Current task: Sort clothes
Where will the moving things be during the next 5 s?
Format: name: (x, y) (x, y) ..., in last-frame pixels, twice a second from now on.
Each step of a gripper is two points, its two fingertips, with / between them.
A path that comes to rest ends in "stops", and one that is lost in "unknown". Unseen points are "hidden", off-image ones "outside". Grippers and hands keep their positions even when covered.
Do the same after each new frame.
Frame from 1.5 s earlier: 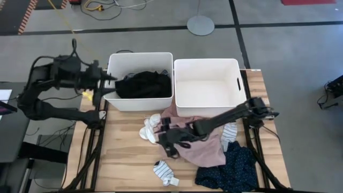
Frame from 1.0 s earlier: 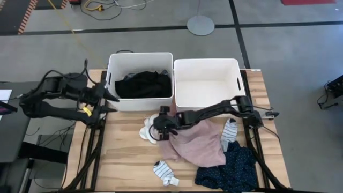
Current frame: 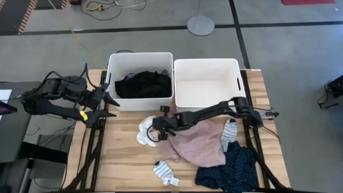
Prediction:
white sock: (148, 131) (155, 119) (162, 106) (185, 90) (202, 78) (203, 83) (202, 89) (199, 94) stops
robot's left gripper: (120, 106)/(117, 116) (120, 109)/(116, 118) (121, 114)/(116, 124) (130, 129)/(125, 137) (135, 143)/(130, 151) (136, 152)/(130, 160) stops
robot's right gripper: (154, 123)/(154, 123) (148, 123)/(148, 123) (166, 98)/(166, 98) (201, 70)/(201, 70) (209, 65)/(209, 65) (209, 73)/(209, 73) (204, 77)/(209, 72) (202, 81)/(208, 74) (197, 87)/(202, 79) (192, 98)/(196, 89) (189, 113)/(191, 103)

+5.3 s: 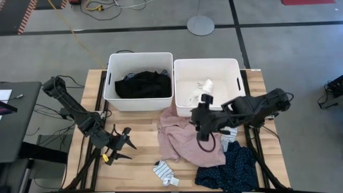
pink garment: (190, 138) (190, 138) (190, 138) (190, 138) (190, 138) (183, 140) (170, 146) (169, 150) (173, 148) (169, 144) (163, 139)
striped sock: (165, 173) (165, 173) (165, 173) (165, 173) (165, 173) (164, 175) (160, 179) (159, 181) (162, 180) stops
robot's left gripper: (137, 149)/(132, 158) (137, 148)/(133, 157) (138, 147)/(134, 156) (138, 146)/(134, 155) (139, 145)/(135, 154) (142, 140)/(139, 149) (153, 131)/(152, 146) (171, 134)/(168, 146) (169, 139)/(169, 139) (146, 119)/(146, 119) (153, 119)/(153, 119)
robot's right gripper: (189, 124)/(190, 113) (189, 139)/(189, 128) (188, 147)/(188, 137) (186, 149)/(186, 140) (188, 147)/(188, 143) (179, 146)/(179, 146) (169, 138)/(169, 138) (165, 127)/(165, 127) (172, 139)/(172, 139) (175, 145)/(173, 135) (152, 138)/(153, 123)

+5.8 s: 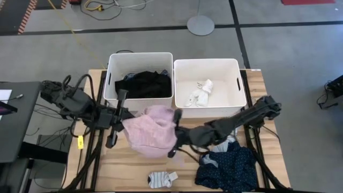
pink garment: (153, 132) (162, 124) (175, 110) (178, 89) (195, 77) (198, 79) (197, 85) (197, 90) (201, 91) stops
robot's left gripper: (143, 124)/(143, 124) (147, 133)/(147, 133) (154, 115)/(154, 121) (166, 77)/(166, 78) (185, 65)/(185, 65) (191, 61)/(191, 62) (189, 68)/(189, 69) (184, 75)/(183, 81) (179, 85)/(177, 92) (165, 104)/(161, 112) (156, 126)/(150, 134)
robot's right gripper: (155, 125)/(155, 125) (170, 114)/(170, 114) (180, 83)/(180, 83) (193, 54)/(193, 54) (208, 44)/(208, 44) (215, 49)/(215, 49) (220, 61)/(221, 60) (215, 73)/(222, 66) (211, 82)/(217, 74) (208, 97)/(213, 89) (204, 124)/(206, 114)

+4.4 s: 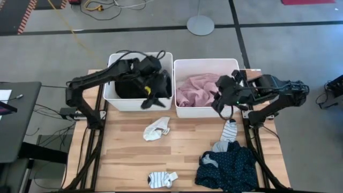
white sock: (156, 129) (156, 129) (156, 129) (156, 129) (156, 129) (156, 129) (157, 129) (159, 129) (160, 135) (159, 145) (159, 146)
robot's left gripper: (168, 100)/(164, 107) (157, 121)/(152, 129) (148, 137)/(143, 145) (145, 138)/(141, 146) (145, 140)/(142, 148) (146, 135)/(144, 143) (149, 135)/(148, 142) (152, 139)/(152, 139) stops
robot's right gripper: (209, 93)/(214, 85) (205, 119)/(208, 109) (202, 139)/(203, 129) (201, 148)/(203, 138) (200, 151)/(201, 141) (199, 151)/(201, 141) (199, 152)/(200, 142) (199, 152)/(200, 142) (197, 155)/(198, 145) (188, 157)/(189, 147) (169, 155)/(170, 145)

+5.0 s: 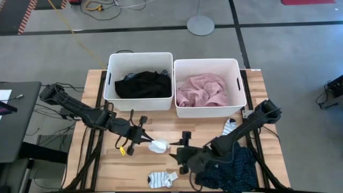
white sock: (159, 146) (159, 146) (159, 145) (158, 145) (161, 141) (169, 126) (182, 105) (195, 86) (205, 75) (211, 77) (213, 79)
robot's left gripper: (154, 141)/(154, 141) (155, 141)/(155, 141) (155, 141)/(155, 141) (155, 140)/(155, 141) (154, 136)/(151, 144) (151, 140)/(148, 149) (148, 149)/(143, 158) (148, 150)/(143, 159) (146, 153)/(141, 161) stops
robot's right gripper: (169, 155)/(170, 145) (163, 150)/(163, 140) (162, 147)/(162, 143) (162, 145)/(162, 145) (163, 141)/(163, 140) (171, 125)/(171, 125) (186, 102)/(186, 102) (200, 77)/(200, 77) (213, 69)/(213, 69) (218, 72)/(219, 72) (218, 77)/(220, 76)

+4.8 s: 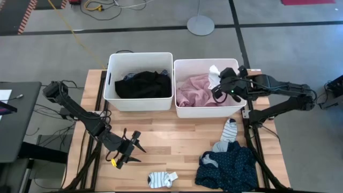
white sock: (214, 78) (212, 81) (209, 83) stops
striped sock: (229, 131) (229, 131) (229, 131) (229, 131) (229, 131) (229, 131) (229, 131) (229, 131) (229, 131) (226, 127) (223, 125)
navy dotted garment: (229, 168) (229, 168) (229, 168) (229, 168) (229, 168) (229, 168) (229, 168) (229, 168) (228, 168) (219, 163) (201, 159)
gray sock: (220, 147) (220, 147) (220, 147) (220, 147) (220, 147) (220, 147) (220, 147) (220, 147) (220, 147) (212, 143) (196, 142)
robot's right gripper: (218, 76)/(218, 76) (216, 79)/(221, 75) (208, 91)/(213, 85) (207, 125)/(208, 116) (202, 155)/(202, 147) (207, 168)/(207, 159) (214, 170)/(216, 159) (221, 174)/(224, 163) (218, 169)/(219, 163) (211, 162)/(211, 161) (200, 155)/(200, 155)

